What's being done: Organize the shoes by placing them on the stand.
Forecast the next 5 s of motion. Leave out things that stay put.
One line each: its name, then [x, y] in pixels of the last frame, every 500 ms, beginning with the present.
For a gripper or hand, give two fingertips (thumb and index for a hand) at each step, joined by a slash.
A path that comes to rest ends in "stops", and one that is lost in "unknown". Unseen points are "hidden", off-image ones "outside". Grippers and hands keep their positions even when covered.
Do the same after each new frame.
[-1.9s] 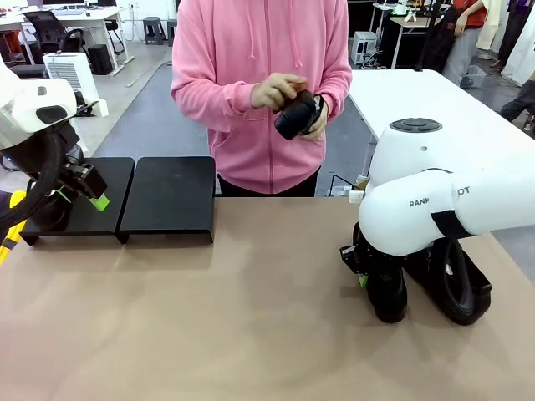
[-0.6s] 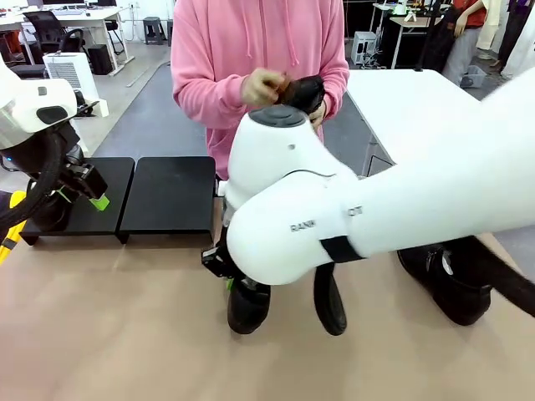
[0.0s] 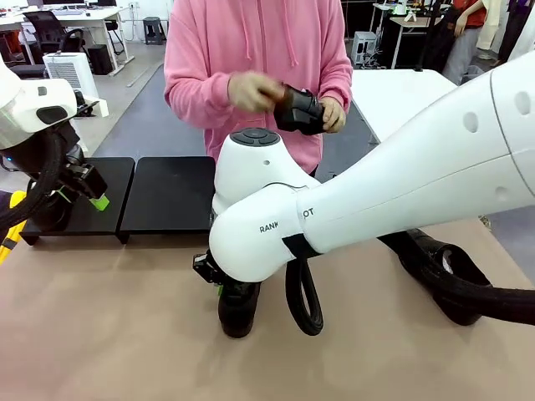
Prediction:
black leather shoe: [241, 284] [241, 284] [241, 284] [241, 284] [241, 284] [241, 284] [241, 284] [241, 284] [240, 284] [239, 284] [229, 279]
black leather shoe: [299, 110] [311, 116] [325, 116] [322, 119] hidden [309, 141] [307, 139] [313, 123] [320, 109] [338, 97] [336, 86]
brown wooden shoe brush: [274, 96] [280, 94] hidden hidden hidden [307, 136] [305, 123] [290, 114] [296, 106] [310, 90] [311, 73]
hand on the left: [283, 89]/[273, 104] [293, 92]/[280, 106] [301, 93]/[291, 110] [308, 99]/[297, 116] [311, 104]/[301, 120] [318, 125]/[308, 140] [319, 119]/[304, 131] [298, 107]/[294, 121] [295, 96]/[293, 118] [316, 75]/[310, 95] [318, 54]/[312, 75]
hand on the right: [320, 102]/[324, 126] [330, 99]/[333, 114] [337, 100]/[346, 115] [336, 102]/[347, 123] outside [329, 110]/[334, 127] [329, 108]/[334, 126] [330, 103]/[336, 122] [331, 98]/[336, 117] outside [333, 96]/[319, 112]
robot's left gripper: [103, 205]/[77, 197] [103, 205]/[77, 197] [103, 205]/[77, 197] [103, 205]/[77, 197] [105, 207]/[79, 199] [181, 274]/[151, 266] [211, 279]/[179, 279] [237, 278]/[206, 282] [235, 284]/[205, 286] [221, 287]/[209, 286] [217, 288]/[216, 288]
robot's right gripper: [223, 291]/[221, 291] [227, 286]/[213, 283] [254, 263]/[219, 248] [248, 273]/[205, 258] [246, 261]/[202, 245] [324, 234]/[285, 207] stops

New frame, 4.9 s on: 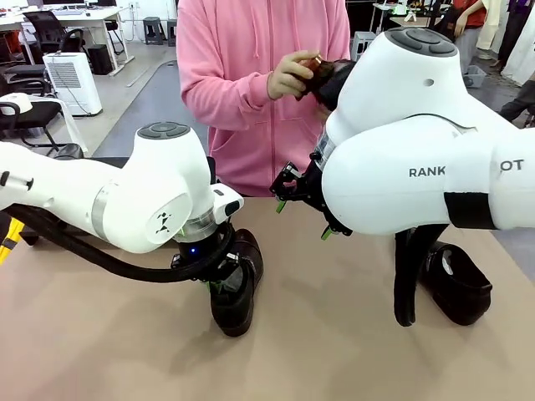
black leather shoe: [237, 282] [199, 265] [158, 239] [115, 195] [98, 179] [94, 179] [97, 182] stops
black leather shoe: [337, 86] [333, 87] [332, 88] [341, 85] [344, 80] [344, 81] [341, 85] [335, 84] [333, 98] [327, 106] [333, 110]
brown wooden shoe brush: [311, 74] [310, 72] [310, 73] [313, 78] [314, 78] [318, 77] [315, 75] [309, 73] [310, 90] [322, 78] [330, 85]
hand on the left: [318, 54]/[312, 75] [320, 53]/[313, 74] [323, 55]/[315, 75] [323, 65]/[315, 85] [320, 69]/[313, 88] [326, 63]/[318, 86] [327, 61]/[318, 82] [322, 58]/[313, 78] [325, 78]/[315, 94] [335, 60]/[327, 75] [344, 70]/[333, 83]
hand on the right: [334, 95]/[319, 112] [332, 97]/[318, 113] [331, 98]/[317, 113] [332, 97]/[322, 110] [331, 98]/[328, 110] [327, 99]/[323, 113] outside [324, 99]/[332, 112] outside outside outside
robot's left gripper: [216, 288]/[215, 288] [213, 292]/[211, 292] [131, 237]/[129, 237] [85, 195]/[84, 195] [76, 188]/[75, 188] [75, 188]/[73, 188] [77, 191]/[76, 191] [85, 189]/[69, 191] [92, 184]/[59, 189] stops

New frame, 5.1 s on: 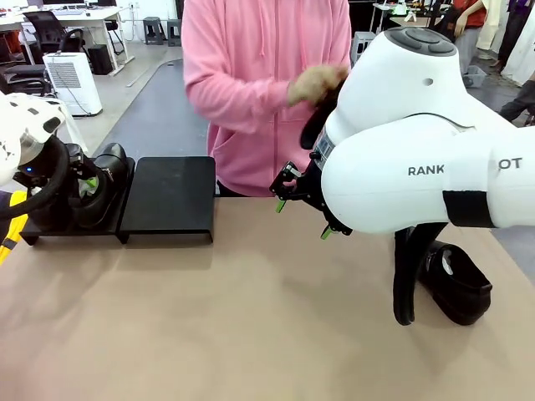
black leather shoe: [334, 111] [331, 109] [337, 112] [339, 111] [340, 104] [348, 97] [353, 85] [354, 85] [345, 87] [346, 94] [343, 99]
brown wooden shoe brush: [331, 88] [331, 86] [323, 100] [325, 96] [326, 89] [325, 84] [315, 88] [315, 87] [316, 88] [323, 79] [321, 84]
hand on the left: [345, 74]/[334, 87] [345, 68]/[334, 84] [337, 84]/[326, 100] [341, 82]/[330, 97] [340, 74]/[331, 93] [338, 72]/[330, 92] [320, 75]/[323, 88] [319, 71]/[326, 83] [319, 72]/[327, 79] [334, 63]/[328, 81] [334, 68]/[327, 86]
hand on the right: outside outside outside outside outside [331, 107]/[339, 106] [338, 108]/[345, 93] [337, 108]/[345, 92] [324, 113]/[332, 99] [320, 114]/[324, 100] [320, 121]/[323, 109]
robot's left gripper: [93, 182]/[60, 187] [73, 126]/[36, 131] [99, 159]/[64, 156] [112, 219]/[84, 225] stops
robot's right gripper: [322, 235]/[282, 209] [322, 235]/[282, 209] [322, 235]/[282, 209] [322, 235]/[282, 209] [364, 233]/[321, 214] [471, 244]/[422, 233] [487, 253]/[436, 245] [516, 233]/[473, 250] [510, 248]/[479, 268] [500, 266]/[469, 280] [506, 257]/[473, 269]

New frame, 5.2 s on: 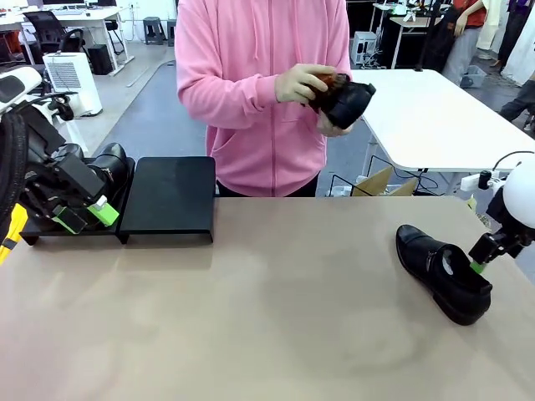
black leather shoe: [443, 274] [443, 274] [443, 274] [443, 274] [443, 274] [446, 274] [449, 273] [435, 268] [395, 256] [391, 254] [359, 264]
black leather shoe: [342, 101] [333, 110] [326, 130] [334, 128] [325, 122] [315, 113] [314, 116] [343, 140] [412, 190] [460, 244] [476, 263]
brown wooden shoe brush: [321, 86] [295, 98] [302, 114] [292, 120] [245, 124] [233, 126] [238, 129] [248, 134] [266, 141] [269, 146] [278, 150]
hand on the left: [334, 70]/[326, 89] [302, 91]/[296, 109] [316, 101]/[304, 116] [304, 108]/[294, 124] [249, 109]/[245, 123] [236, 113]/[233, 125] [240, 116]/[238, 129] [251, 122]/[249, 135] [270, 129]/[267, 144] [275, 135]/[268, 150] [283, 139]/[277, 155]
hand on the right: [319, 124]/[323, 112] [322, 128]/[331, 124] [335, 103]/[344, 135] [360, 98]/[354, 139] [351, 110]/[324, 135] [326, 96]/[305, 129] [319, 92]/[302, 128] [342, 110]/[329, 141] [402, 155]/[395, 171] [467, 217]/[482, 236] outside
robot's right gripper: [511, 256]/[476, 268] [511, 257]/[475, 268] [518, 252]/[479, 261] [505, 265]/[467, 273] [497, 267]/[463, 275] [483, 272]/[464, 276] [470, 275]/[468, 275] [486, 255]/[484, 256] [436, 248]/[433, 248] [418, 253]/[415, 253] [389, 265]/[386, 265]

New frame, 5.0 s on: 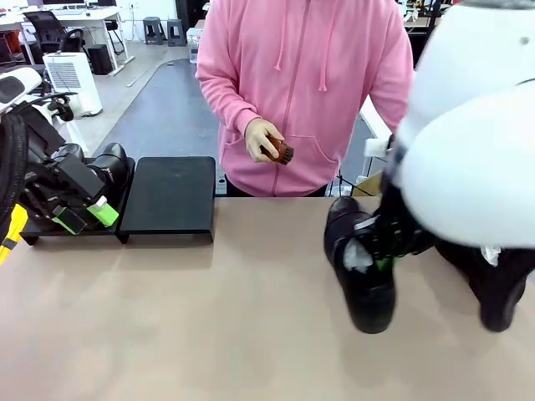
black leather shoe: [359, 264] [301, 286] [276, 300] [271, 306] stops
brown wooden shoe brush: [278, 150] [277, 149] [267, 144] [253, 138] [249, 139] [243, 144] [252, 143] [258, 143] [261, 142] stops
hand on the left: [283, 139]/[277, 155] [282, 137]/[277, 154] [271, 133]/[267, 150] [256, 127]/[255, 143] [250, 127]/[251, 144] [244, 134]/[243, 154] [250, 134]/[251, 156] [255, 134]/[258, 157] [259, 134]/[262, 157] stops
hand on the right: outside outside outside outside [306, 182]/[312, 192] [310, 193]/[318, 197] outside outside [323, 195]/[333, 198] stops
robot's left gripper: [111, 221]/[82, 227] [111, 221]/[82, 227] [111, 221]/[82, 227] [111, 221]/[82, 227] [111, 221]/[82, 227] [111, 221]/[82, 227] [111, 221]/[82, 227] [111, 221]/[82, 227] [166, 251]/[129, 258] [209, 253]/[169, 265] [254, 266]/[212, 272]
robot's right gripper: [389, 265]/[386, 265] [312, 293]/[310, 293] [295, 302]/[293, 301] [291, 309]/[285, 308] [306, 302]/[278, 299] [340, 308]/[291, 305] [330, 302]/[283, 298] [336, 301]/[289, 297] [403, 283]/[354, 270] [409, 287]/[360, 271] [424, 278]/[375, 261]

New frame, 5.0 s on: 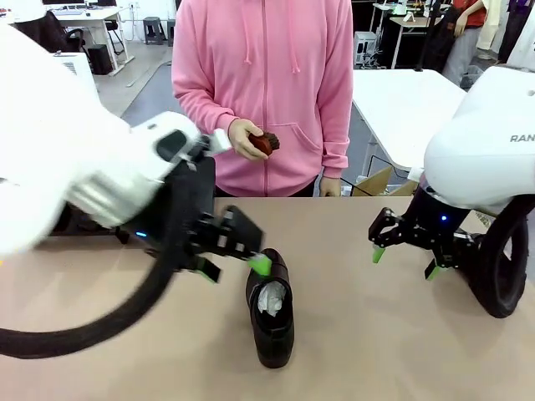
black leather shoe: [270, 307] [270, 307] [270, 307] [270, 307] [270, 307] [270, 307] [274, 307] [287, 301] [206, 229] [154, 190] [146, 180]
robot's left gripper: [254, 266]/[212, 272] [313, 276]/[269, 284] [324, 289]/[280, 293] [326, 300]/[283, 301] [324, 312]/[283, 312] [314, 315]/[287, 313] [298, 315]/[294, 314] [311, 306]/[308, 306] [228, 233]/[226, 233] [167, 197]/[165, 196] [158, 184]/[157, 183]

